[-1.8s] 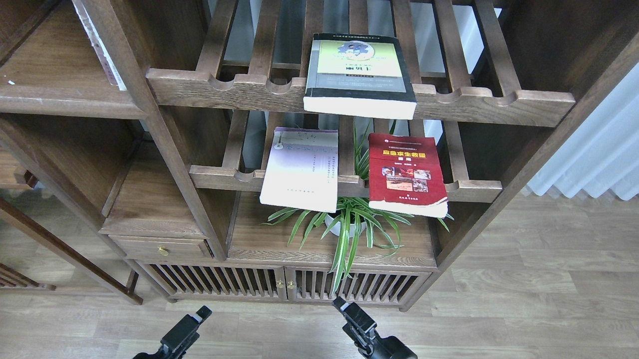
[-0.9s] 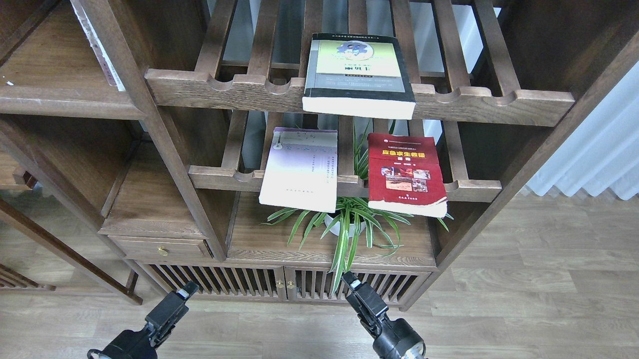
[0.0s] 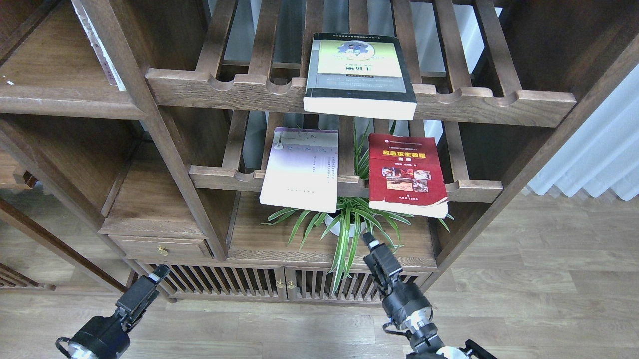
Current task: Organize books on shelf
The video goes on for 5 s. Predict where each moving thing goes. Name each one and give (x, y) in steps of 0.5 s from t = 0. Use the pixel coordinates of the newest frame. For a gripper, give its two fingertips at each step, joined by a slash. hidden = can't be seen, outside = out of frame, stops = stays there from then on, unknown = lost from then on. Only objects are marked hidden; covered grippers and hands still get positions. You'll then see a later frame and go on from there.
red book: (406, 175) (405, 174) (404, 174) (404, 174) (404, 171) (402, 181) (381, 232) (350, 279) (333, 298) (314, 310) (307, 312)
robot's left gripper: (150, 266)/(186, 293) (144, 263)/(180, 290) (143, 264)/(179, 290) (137, 259)/(174, 285) (135, 258)/(173, 284) (137, 258)/(174, 284) (171, 265)/(204, 293) (213, 278)/(245, 308) (250, 297)/(280, 328) (275, 309)/(300, 337) (292, 318)/(295, 321)
robot's right gripper: (387, 236)/(351, 253) (403, 217)/(365, 230) (397, 205)/(357, 218) (417, 192)/(386, 196) (417, 196)/(407, 196) (409, 201)/(407, 202) (399, 255)/(397, 255) (372, 290)/(370, 290) (339, 318)/(337, 319) (325, 326)/(323, 327) (325, 327)/(323, 329)

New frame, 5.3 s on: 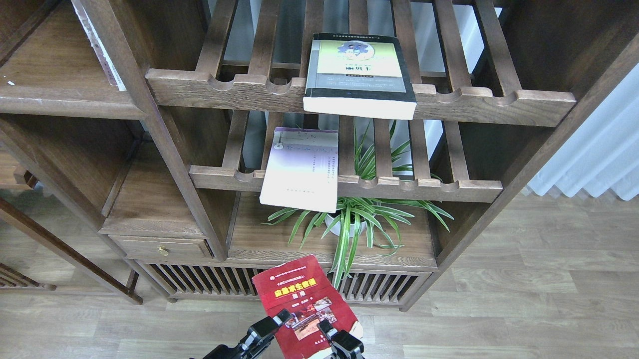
red book: (307, 310) (267, 300) (178, 273) (71, 202) (0, 108) hidden (22, 0) hidden hidden (42, 0) (68, 29)
robot's left gripper: (288, 317)/(290, 319) (259, 302)/(260, 303) (168, 282)/(170, 284) (34, 209)/(36, 210) outside outside outside outside outside outside outside
robot's right gripper: (325, 328)/(323, 329) (341, 319)/(307, 344) (348, 313)/(314, 339) (349, 316)/(316, 343) (350, 318)/(317, 345) (351, 321)/(317, 349) stops

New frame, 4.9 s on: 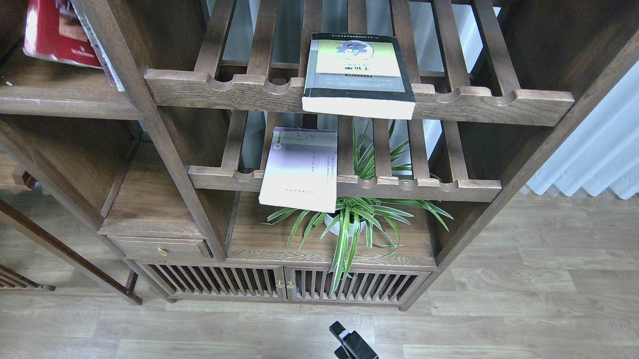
red book: (60, 25) (92, 40) stops
robot's left gripper: outside outside outside/(27, 85) (19, 140)/(77, 175) (40, 159)/(94, 192) (38, 164)/(91, 196) (37, 164)/(90, 197) (41, 171)/(92, 203) stops
robot's right gripper: (354, 323)/(320, 350) (354, 318)/(321, 344) (358, 310)/(323, 332) (374, 283)/(338, 300) (431, 238)/(391, 251) (462, 183)/(418, 195) (429, 192)/(383, 206) (393, 151)/(341, 168) (371, 119)/(318, 141) (376, 90)/(321, 113) (385, 79)/(338, 96)

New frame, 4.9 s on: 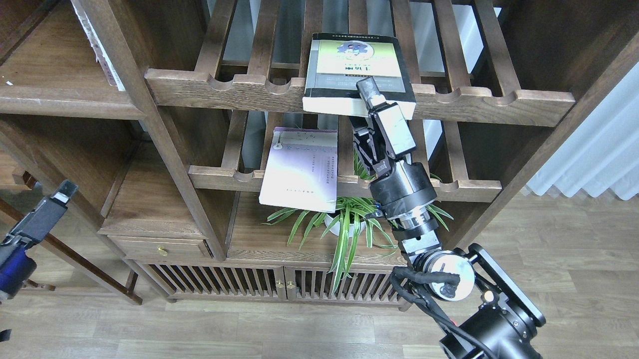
black and yellow-green book: (358, 75) (358, 73) (357, 60) (374, 77) (425, 140) (442, 178) (457, 231) (443, 264) (404, 271) (351, 266) (320, 270)
robot's left gripper: (42, 173)/(93, 204) (42, 173)/(92, 205) (38, 174)/(89, 205) (36, 177)/(88, 207) (45, 181)/(95, 211) (53, 179)/(102, 209) (59, 182)/(107, 212) (83, 200)/(125, 230) (132, 233)/(171, 261) (187, 250)/(226, 272) (229, 268)/(266, 293)
robot's right gripper: (381, 81)/(331, 101) (385, 70)/(353, 81) (371, 78)/(365, 80) (390, 125)/(388, 126) (451, 180)/(449, 180) (488, 212)/(486, 213) (500, 246)/(498, 246) (500, 275)/(499, 275) (440, 280)/(439, 280) (401, 267)/(399, 268) (360, 271)/(359, 271)

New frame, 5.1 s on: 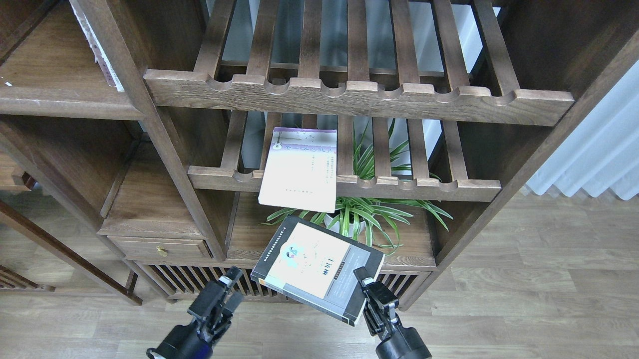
black and yellow-green book: (318, 270) (312, 274) (307, 279) (302, 281) (295, 280) (223, 280) (127, 260) (21, 199) (5, 116) (0, 41) (0, 3)
robot's left gripper: (232, 273)/(269, 297) (242, 267)/(278, 290) (266, 268)/(286, 281) (275, 269)/(283, 274) (275, 267)/(277, 269) (212, 263)/(215, 264) (107, 249)/(110, 251) outside outside outside outside
robot's right gripper: (360, 271)/(358, 271) (348, 277)/(346, 278) (345, 279)/(343, 279) (343, 281)/(341, 282) (361, 277)/(323, 298) (360, 277)/(321, 300) (356, 281)/(317, 305) stops

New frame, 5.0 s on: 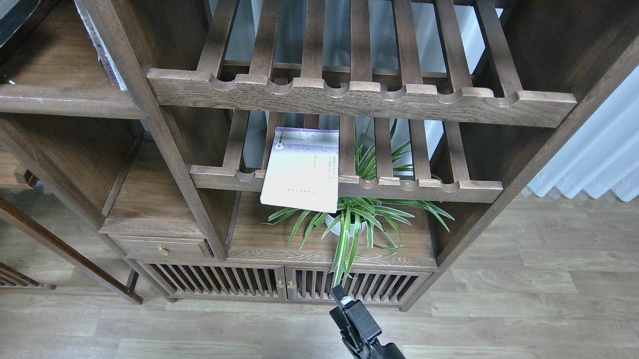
red book: (92, 40) (92, 40) (75, 39) (62, 38) stops
black and yellow-green book: (0, 0) (35, 0) (23, 0) (35, 0) (65, 5) (69, 22) (70, 28) stops
robot's left gripper: outside outside outside outside outside outside outside outside outside/(45, 132) outside/(22, 204) outside/(30, 258)
robot's right gripper: (354, 285)/(316, 309) (354, 285)/(316, 309) (355, 284)/(317, 307) (356, 282)/(317, 306) (355, 281)/(317, 305) (356, 281)/(317, 305) (357, 282)/(318, 305) (360, 280)/(322, 302) (365, 266)/(327, 287) (356, 226)/(320, 249) (355, 193)/(317, 216)

